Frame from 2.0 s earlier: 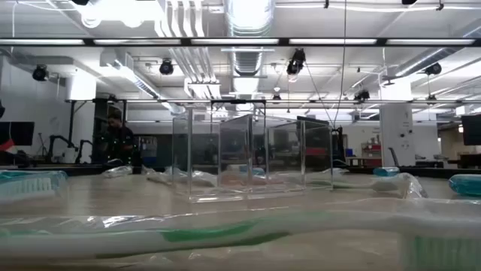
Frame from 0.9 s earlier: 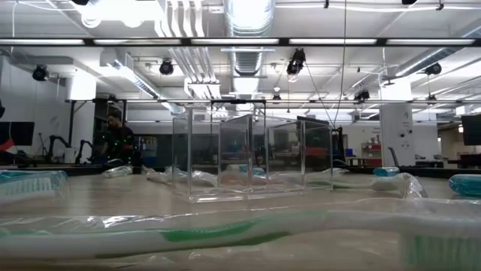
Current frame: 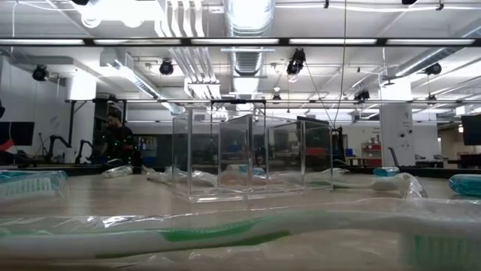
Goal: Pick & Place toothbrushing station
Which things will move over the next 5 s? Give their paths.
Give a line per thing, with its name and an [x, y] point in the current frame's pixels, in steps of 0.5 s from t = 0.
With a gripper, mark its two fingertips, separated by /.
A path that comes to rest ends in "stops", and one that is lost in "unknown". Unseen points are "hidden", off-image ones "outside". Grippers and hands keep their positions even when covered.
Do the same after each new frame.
robot's left gripper: outside outside outside outside outside outside outside [134, 4]/[134, 2] [121, 34]/[120, 33] [141, 37]/[142, 36] [142, 39]/[142, 38]

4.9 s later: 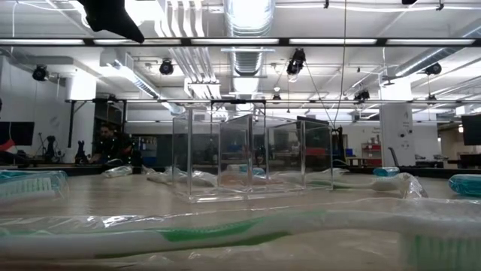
robot's left gripper: [142, 40]/[143, 39] [142, 31]/[142, 28] [117, 37]/[116, 34] [101, 48]/[101, 45] [84, 61]/[83, 53] [103, 64]/[101, 53] [142, 63]/[139, 47] [168, 75]/[168, 58] [184, 93]/[185, 75] [187, 109]/[189, 90] [185, 127]/[187, 110]

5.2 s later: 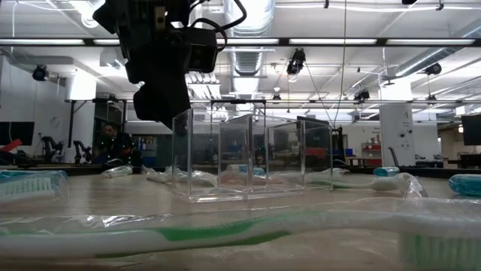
clear acrylic organizer: [252, 156] [251, 155] [240, 152] [228, 148] [211, 152] [200, 154] [193, 156] stops
robot's left gripper: [184, 130]/[186, 114] [182, 127]/[182, 119] [156, 140]/[156, 138] [160, 125]/[160, 123] [155, 124]/[155, 123] [146, 127]/[146, 127] [144, 128]/[143, 127] [142, 120]/[141, 117] [115, 84]/[115, 77] [61, 105]/[61, 97] [11, 98]/[7, 87]

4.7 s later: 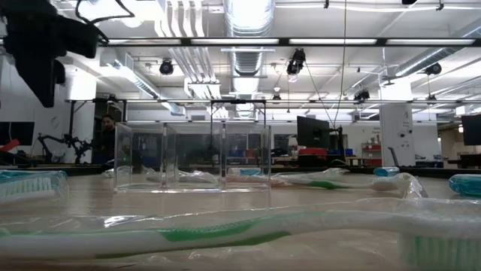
blue mouthwash bottle with white cap: [25, 181] [25, 181] [25, 181] [25, 181] [25, 181] [25, 181] [25, 181] [34, 180] [56, 180] [79, 181] [89, 181]
robot's left gripper: [48, 99]/[45, 89] [10, 102]/[6, 91] [23, 108]/[30, 99] [74, 85]/[55, 74] [58, 129]/[45, 122] [57, 147]/[48, 144] [43, 167]/[36, 165] [51, 171]/[44, 170] [77, 171]/[72, 168] [104, 172]/[99, 169] [124, 162]/[120, 159]

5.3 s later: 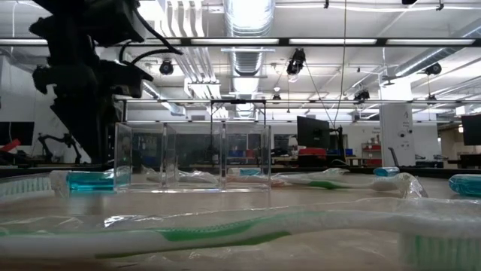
blue mouthwash bottle with white cap: [89, 181] [89, 181] [89, 181] [90, 181] [90, 181] [91, 181] [92, 167] [94, 151] [102, 92] [124, 66] [151, 74]
robot's left gripper: [102, 153]/[96, 149] [66, 156]/[63, 149] [63, 168]/[49, 163] [74, 166]/[62, 162] [71, 176]/[60, 172] [67, 179]/[57, 176] [65, 178]/[59, 176] [67, 149]/[61, 147] [86, 75]/[83, 70] [102, 64]/[97, 59] [137, 72]/[130, 68]

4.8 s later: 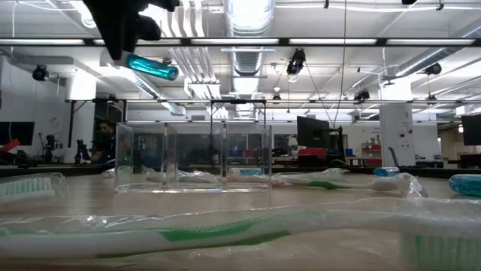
blue mouthwash bottle with white cap: [146, 66] [158, 87] [168, 107] [177, 119] [199, 144] [206, 152] stops
robot's left gripper: [128, 65]/[121, 60] [144, 87]/[136, 84] [148, 100]/[140, 98] [153, 104]/[146, 102] [156, 104]/[145, 101] [179, 77]/[171, 72] [189, 28]/[185, 19] [186, 20]/[184, 7] [182, 21]/[179, 7] [177, 18]/[174, 4] [177, 19]/[174, 4]

